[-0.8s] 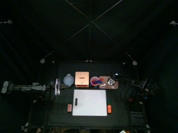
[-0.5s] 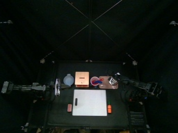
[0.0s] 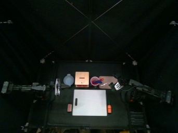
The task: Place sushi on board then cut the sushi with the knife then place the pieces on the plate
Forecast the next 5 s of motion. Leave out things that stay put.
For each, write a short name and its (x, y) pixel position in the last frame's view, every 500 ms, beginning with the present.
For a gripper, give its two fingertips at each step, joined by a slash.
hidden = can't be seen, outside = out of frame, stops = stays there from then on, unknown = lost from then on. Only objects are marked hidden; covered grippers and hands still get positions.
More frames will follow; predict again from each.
dark green sushi roll: (113, 86) (105, 94) (99, 98) (95, 99) (92, 99) (91, 100) stops
robot's left gripper: (68, 86)/(68, 87) (68, 86)/(68, 86) (68, 87)/(68, 87) (68, 86)/(68, 86) (68, 84)/(68, 85) (68, 84)/(68, 84) (68, 84)/(68, 84) (68, 84)/(68, 84) (67, 83)/(67, 83) (67, 82)/(67, 82) (67, 81)/(67, 81)
robot's right gripper: (113, 87)/(117, 84) (104, 94)/(107, 92) (99, 100)/(103, 98) (95, 98)/(99, 98) (91, 99)/(95, 98) (89, 99)/(95, 99) (90, 98)/(96, 97) (89, 97)/(93, 92) (94, 91)/(97, 85) (103, 82)/(107, 78) (104, 82)/(108, 79)

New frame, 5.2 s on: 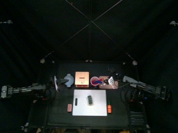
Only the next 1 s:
robot's right gripper: (105, 81)/(110, 78) (103, 79)/(108, 77) (101, 80)/(106, 79)

